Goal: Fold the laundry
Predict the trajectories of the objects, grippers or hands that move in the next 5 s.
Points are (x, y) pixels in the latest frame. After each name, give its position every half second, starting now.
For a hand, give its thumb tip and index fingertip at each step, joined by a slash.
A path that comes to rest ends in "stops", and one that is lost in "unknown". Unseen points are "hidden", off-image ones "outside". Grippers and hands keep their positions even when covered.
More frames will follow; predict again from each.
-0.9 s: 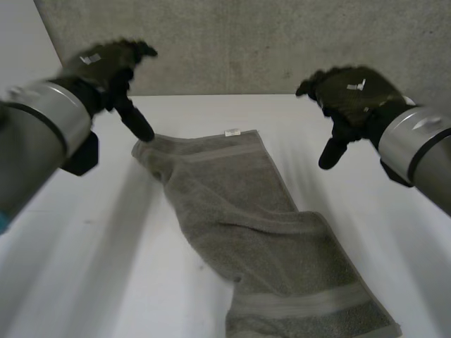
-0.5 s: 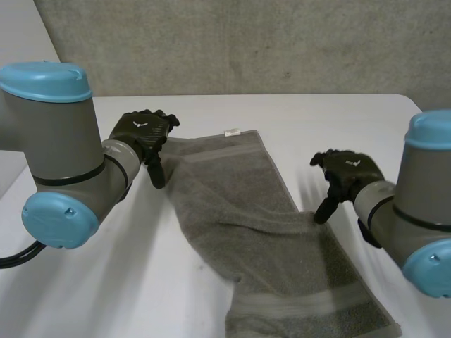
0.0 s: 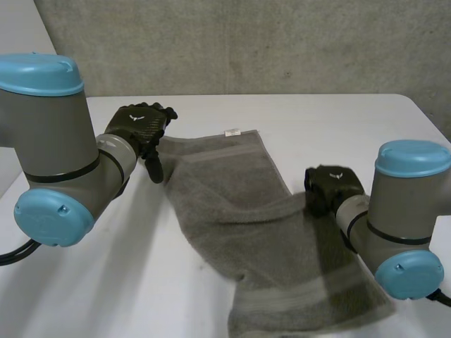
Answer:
grey towel: (261, 237) (250, 236) (254, 237) (253, 221) (236, 218) (220, 216) (223, 197) (232, 174) (244, 179) (257, 190) (248, 187)
left hand: (157, 180)/(175, 116) (205, 154)/(238, 91) (236, 191)/(247, 176) (201, 143)/(211, 126) (179, 187)/(189, 167) (157, 231)/(168, 207) (159, 221)/(167, 198) (166, 198)/(172, 177) (173, 177)/(182, 155) (180, 156)/(192, 134) (177, 143)/(187, 119)
right hand: (313, 208)/(309, 192) (261, 217)/(245, 195) (262, 204)/(244, 180) (260, 160)/(243, 137) (264, 191)/(247, 171) (268, 223)/(251, 206) (268, 216)/(252, 200) (267, 200)/(251, 183) (288, 223)/(272, 186) (315, 254)/(298, 194) (294, 256)/(286, 204)

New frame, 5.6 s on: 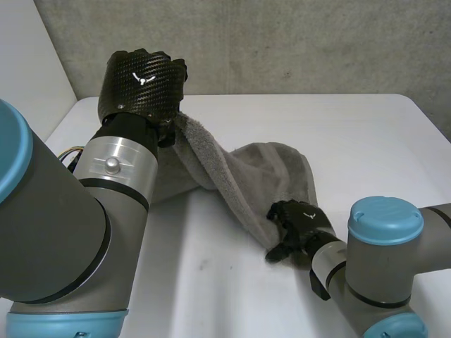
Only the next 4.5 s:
grey towel: (236, 183) (236, 195) (240, 212) (241, 213) (241, 213) (242, 190) (243, 139) (243, 97) (230, 148) (234, 167)
left hand: (173, 127)/(181, 102) (155, 187)/(164, 158) (178, 251)/(193, 194) (147, 241)/(175, 180) (137, 244)/(164, 201) (123, 185)/(137, 163) (93, 91)/(103, 70) (101, 35)/(106, 15) (128, 156)/(133, 139) (109, 177)/(113, 159)
right hand: (270, 258)/(271, 217) (348, 190)/(342, 175) (349, 196)/(340, 180) (356, 200)/(348, 184) (354, 203)/(345, 185) (375, 173)/(362, 154) (401, 101)/(383, 78) (384, 30)/(374, 6) (331, 168)/(316, 153) (347, 213)/(342, 176)

